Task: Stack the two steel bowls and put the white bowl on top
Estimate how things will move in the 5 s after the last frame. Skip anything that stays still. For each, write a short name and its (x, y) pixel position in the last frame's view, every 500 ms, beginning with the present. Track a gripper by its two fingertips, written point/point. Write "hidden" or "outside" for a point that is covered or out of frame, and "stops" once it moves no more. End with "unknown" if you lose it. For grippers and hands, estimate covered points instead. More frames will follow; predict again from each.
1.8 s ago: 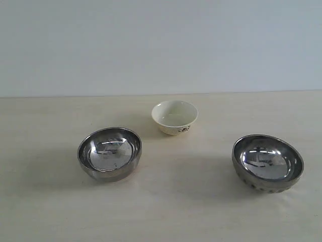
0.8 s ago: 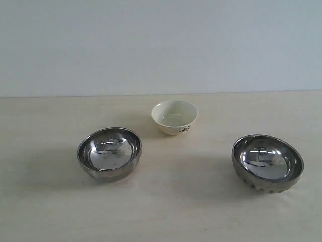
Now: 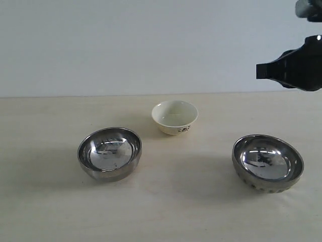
smooth steel bowl: (110, 154) (110, 154) (110, 154) (110, 154) (109, 157) (125, 160) (152, 161) (176, 162) (178, 163) stops
robot's right gripper: (266, 70)/(266, 70) (299, 114)/(299, 114) (191, 112)/(201, 110) (109, 145)/(137, 138) (125, 157)/(148, 152) (137, 150)/(137, 150) (190, 138)/(190, 138) (199, 147)/(199, 147) (201, 148)/(201, 148) (201, 148)/(201, 148) (194, 154)/(208, 150)

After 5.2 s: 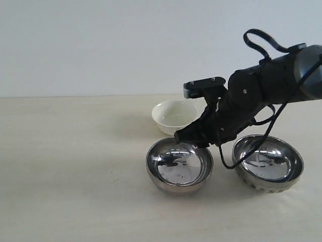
dimpled steel bowl: (268, 163) (268, 163) (268, 163) (262, 140) (197, 146) (186, 147) (183, 148) (183, 147) (181, 160) stops
robot's right gripper: (192, 145)/(208, 141) (280, 130)/(301, 130) (285, 170)/(303, 172) (286, 143)/(288, 144) (208, 139)/(210, 139) (209, 143)/(211, 143) (203, 145)/(205, 145) (203, 144)/(205, 144) (197, 144)/(211, 144) (189, 126)/(204, 126) (182, 110)/(196, 110)

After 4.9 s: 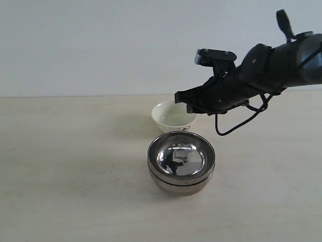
white ceramic bowl: (175, 117) (175, 117) (175, 117) (176, 109) (181, 104) (181, 130) (181, 150) (183, 152) (183, 152) (182, 157) (185, 157)
robot's right gripper: (186, 108)/(200, 109) (194, 108)/(207, 109) (189, 109)/(201, 110) (194, 113)/(194, 113) (192, 85)/(193, 85) (194, 127)/(195, 127) (199, 145)/(200, 145) (201, 143)/(202, 143) (201, 144)/(202, 144) (201, 145)/(202, 145) (191, 143)/(209, 143)

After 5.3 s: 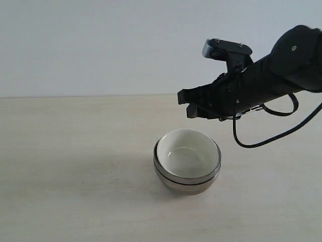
robot's right gripper: (187, 113)/(206, 114) (176, 128)/(186, 127) (156, 139)/(156, 139) (152, 87)/(152, 87) outside outside outside outside outside outside outside

